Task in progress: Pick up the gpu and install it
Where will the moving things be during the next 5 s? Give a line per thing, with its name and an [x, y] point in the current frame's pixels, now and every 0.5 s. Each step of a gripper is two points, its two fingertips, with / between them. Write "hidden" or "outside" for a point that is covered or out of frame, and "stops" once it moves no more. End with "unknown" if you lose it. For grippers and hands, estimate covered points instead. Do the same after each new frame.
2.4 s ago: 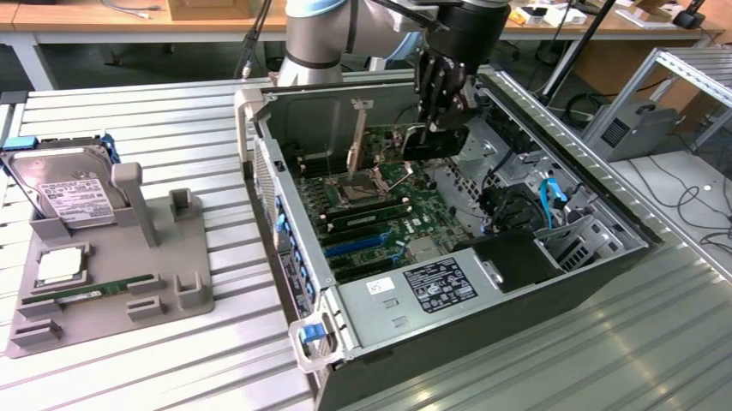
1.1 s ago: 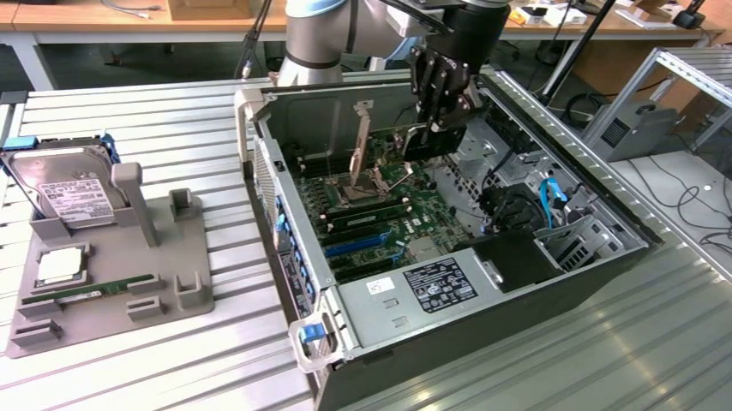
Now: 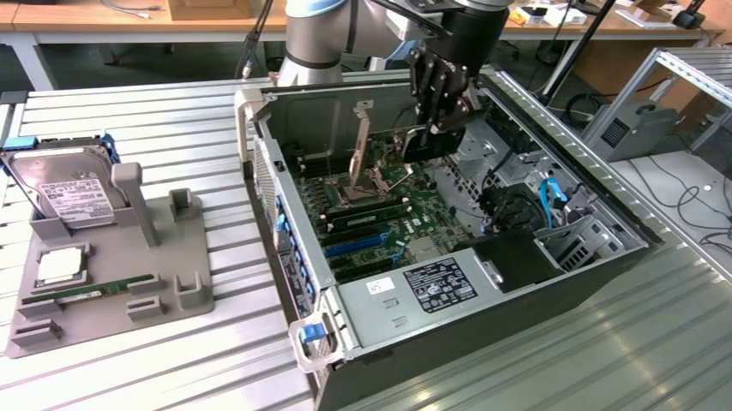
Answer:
graphics card with metal bracket: [407, 150] [406, 152] [406, 154] [405, 156] [404, 157] [404, 159] [404, 160] stops
gripper: [421, 133]/[427, 142] [420, 136]/[426, 144] [419, 137]/[425, 146] [419, 139]/[425, 147] [419, 140]/[425, 149] [418, 142]/[424, 150] [418, 143]/[424, 151] stops

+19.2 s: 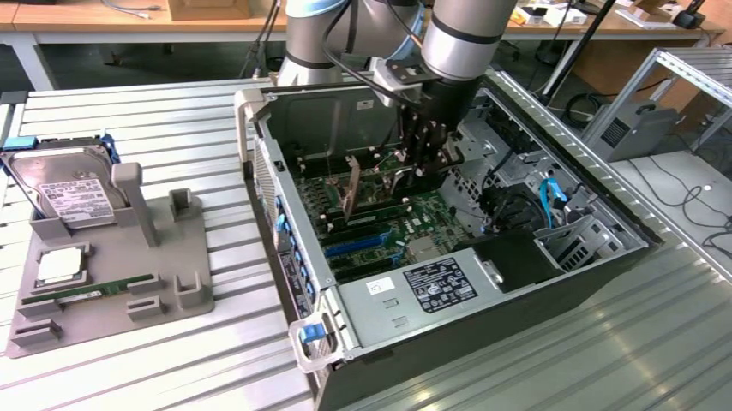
graphics card with metal bracket: [393, 192] [393, 192] [393, 193] [393, 194] [393, 194] [393, 194] [389, 196] [384, 199] [383, 203] [384, 211] [385, 219]
gripper: [408, 173]/[414, 181] [408, 173]/[413, 182] [408, 174]/[413, 182] [408, 174]/[413, 183] [407, 175]/[413, 183] [407, 175]/[413, 184] [406, 177]/[411, 185] [399, 179]/[404, 187] [398, 184]/[404, 192] [398, 189]/[403, 197] [400, 201]/[406, 210]

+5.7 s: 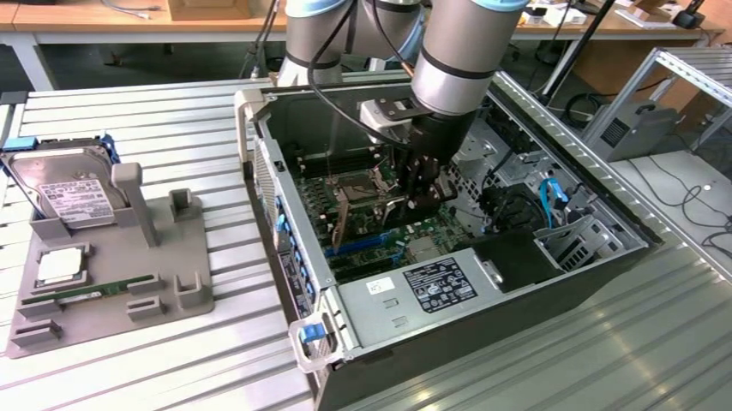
graphics card with metal bracket: [387, 220] [386, 220] [385, 220] [384, 220] [383, 219] [382, 219] [378, 220] [372, 222] [365, 225] [359, 228] [355, 231]
gripper: [401, 203]/[406, 212] [401, 203]/[406, 212] [401, 203]/[406, 212] [401, 203]/[406, 212] [401, 203]/[406, 212] [399, 203]/[404, 212] [394, 204]/[399, 213] [387, 206]/[392, 215] [380, 208]/[385, 218] [377, 211]/[381, 220] [373, 214]/[378, 223]

